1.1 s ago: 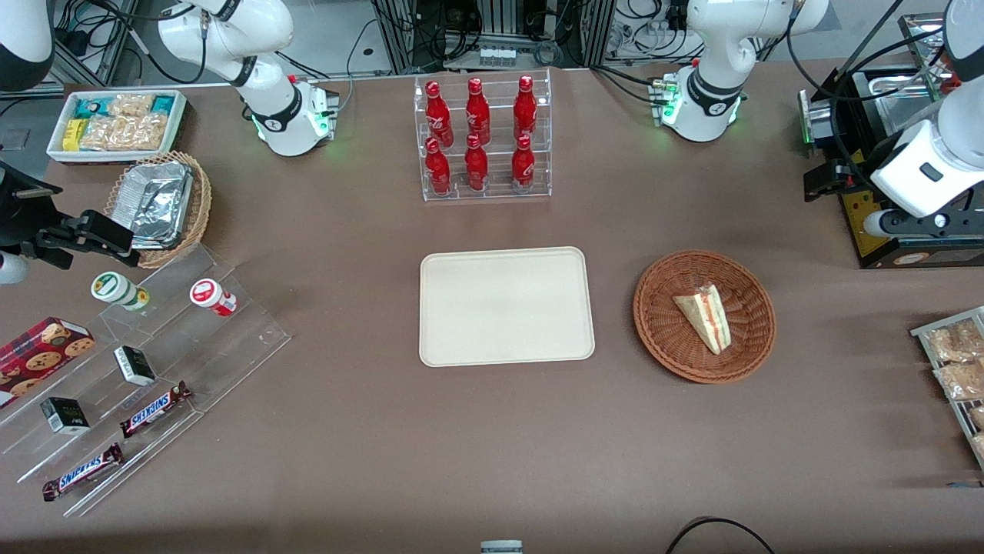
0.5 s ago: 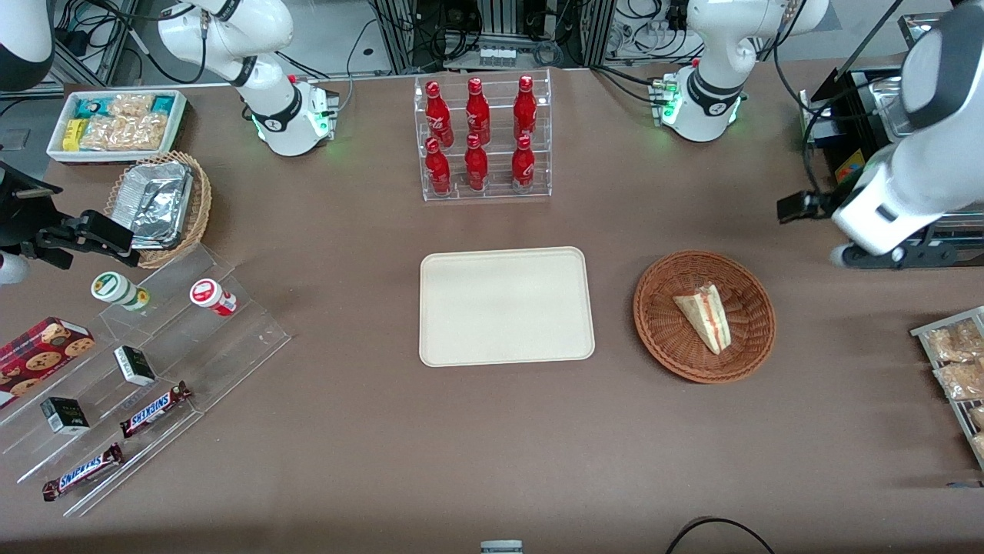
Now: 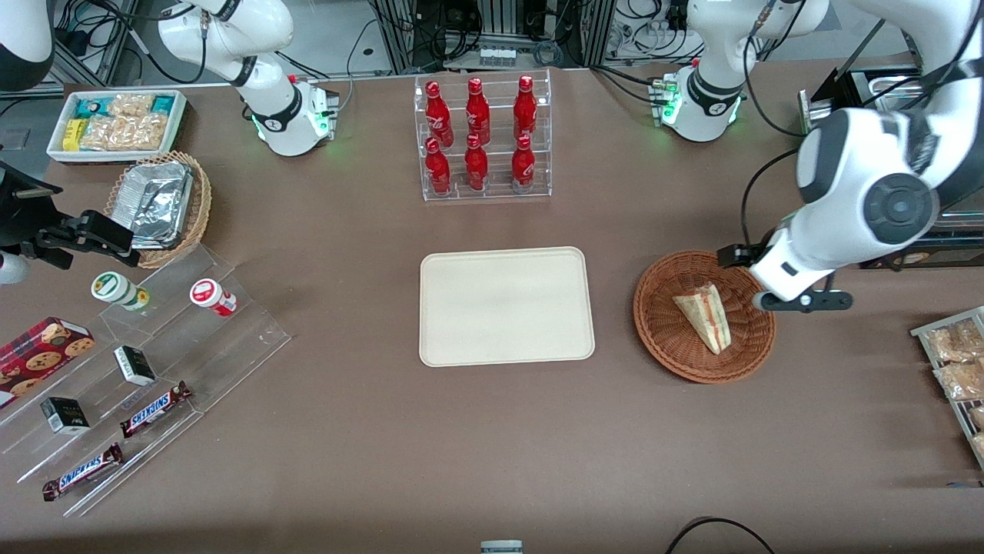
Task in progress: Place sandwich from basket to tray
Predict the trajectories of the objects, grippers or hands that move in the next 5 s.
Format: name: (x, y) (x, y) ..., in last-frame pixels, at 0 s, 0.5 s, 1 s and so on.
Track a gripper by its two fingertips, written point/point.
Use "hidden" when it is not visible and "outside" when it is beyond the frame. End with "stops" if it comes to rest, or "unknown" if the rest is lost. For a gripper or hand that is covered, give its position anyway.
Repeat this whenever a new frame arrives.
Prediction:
triangular sandwich: (704, 317) (704, 317) (704, 317) (704, 317) (704, 317) (704, 315) (690, 299) (616, 305) (537, 313) (508, 313) (507, 308)
gripper: (729, 262)/(780, 261) (699, 283)/(745, 274) (692, 298)/(727, 277) (689, 303)/(723, 282) (689, 306)/(716, 288) (700, 298)/(706, 293) (684, 271)/(692, 268) (608, 268)/(616, 267) (525, 281)/(531, 280) (502, 284)/(508, 282) (492, 288)/(517, 282)

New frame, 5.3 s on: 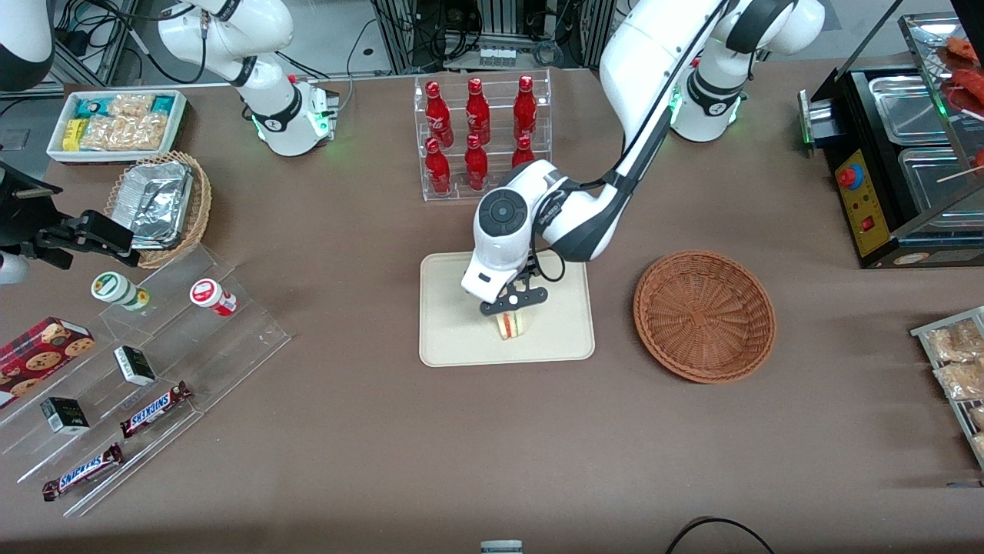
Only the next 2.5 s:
gripper: (484, 291)/(522, 281) (516, 271)/(560, 260) (607, 274)/(656, 264) (662, 264)/(715, 259) (728, 230)/(785, 229) (801, 201)/(863, 196)

